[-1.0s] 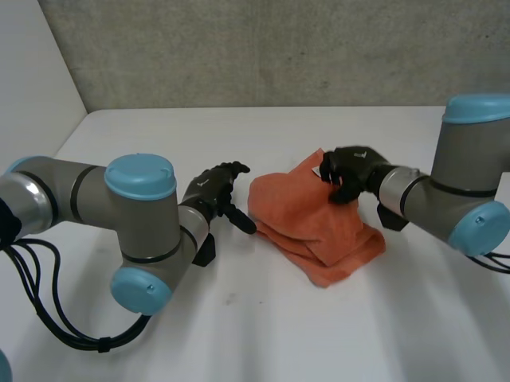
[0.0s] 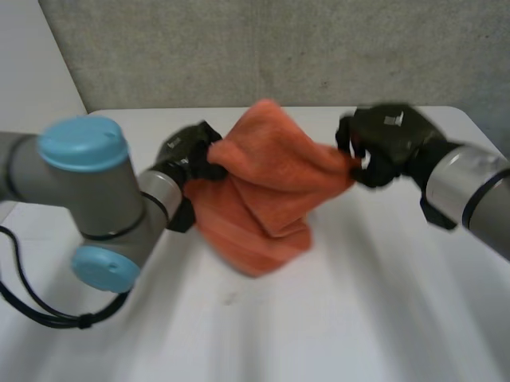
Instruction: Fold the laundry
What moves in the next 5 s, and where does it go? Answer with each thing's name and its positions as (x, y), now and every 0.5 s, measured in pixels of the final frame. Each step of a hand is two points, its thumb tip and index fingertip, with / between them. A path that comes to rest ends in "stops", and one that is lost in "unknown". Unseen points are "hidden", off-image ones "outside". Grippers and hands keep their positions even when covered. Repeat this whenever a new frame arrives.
orange towel: (261, 189) (258, 235) (253, 256) (251, 258) (250, 258) (248, 261) (241, 176) (231, 32) (233, 216) stops
left robot hand: (222, 173)/(220, 141) (204, 212)/(215, 180) (186, 232)/(203, 202) (177, 247)/(192, 214) (168, 240)/(178, 216) (168, 237)/(177, 215) (141, 154)/(151, 135) (96, 16)/(108, 2) (159, 261)/(171, 227) (119, 246)/(122, 217) (120, 265)/(121, 242)
right robot hand: (355, 174)/(343, 151) (342, 201)/(318, 146) (327, 267)/(303, 204) (362, 309)/(328, 248) (338, 325)/(312, 269) (306, 343)/(286, 285) (322, 226)/(306, 184) (368, 17)/(356, 4) (312, 255)/(303, 243) (316, 242)/(307, 230) (314, 247)/(306, 235)

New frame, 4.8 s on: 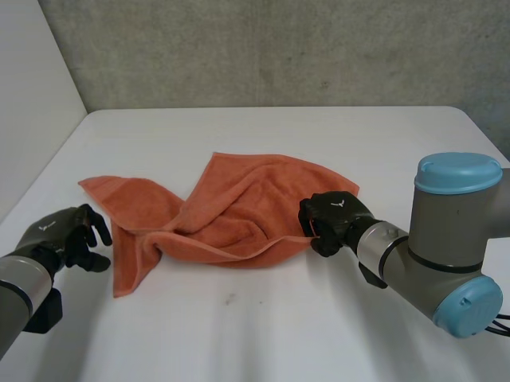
orange towel: (229, 216) (230, 216) (232, 216) (231, 213) (226, 226) (223, 248) (219, 253) (219, 253) (218, 241) (214, 234) (210, 251)
left robot hand: (106, 264)/(108, 243) (141, 266)/(141, 240) (165, 254)/(165, 228) (137, 219)/(143, 196) (101, 201)/(112, 180) (120, 201)/(129, 182) (116, 209)/(124, 191) (116, 210)/(124, 192) (105, 199)/(113, 179) (93, 194)/(101, 174) (95, 215)/(104, 196)
right robot hand: (315, 245)/(307, 233) (314, 249)/(305, 237) (313, 251)/(304, 240) (334, 225)/(323, 210) (357, 194)/(343, 177) (338, 218)/(328, 181) (386, 266)/(377, 211) (375, 270)/(366, 233) (390, 226)/(383, 205) (412, 189)/(401, 164) (391, 237)/(375, 201)

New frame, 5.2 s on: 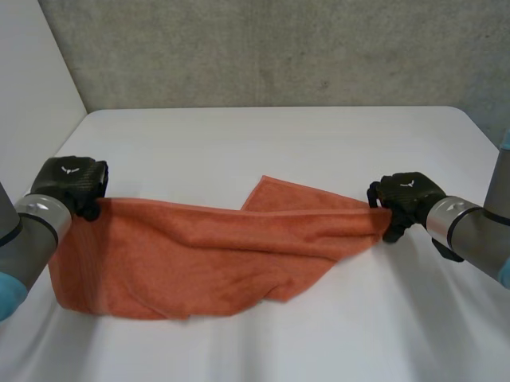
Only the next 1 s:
orange towel: (209, 251) (226, 154) (237, 92)
left robot hand: (93, 216)/(102, 197) (80, 94)/(86, 76) (75, 118)/(80, 97)
right robot hand: (388, 238)/(373, 207) (423, 85)/(418, 70) (410, 107)/(404, 86)

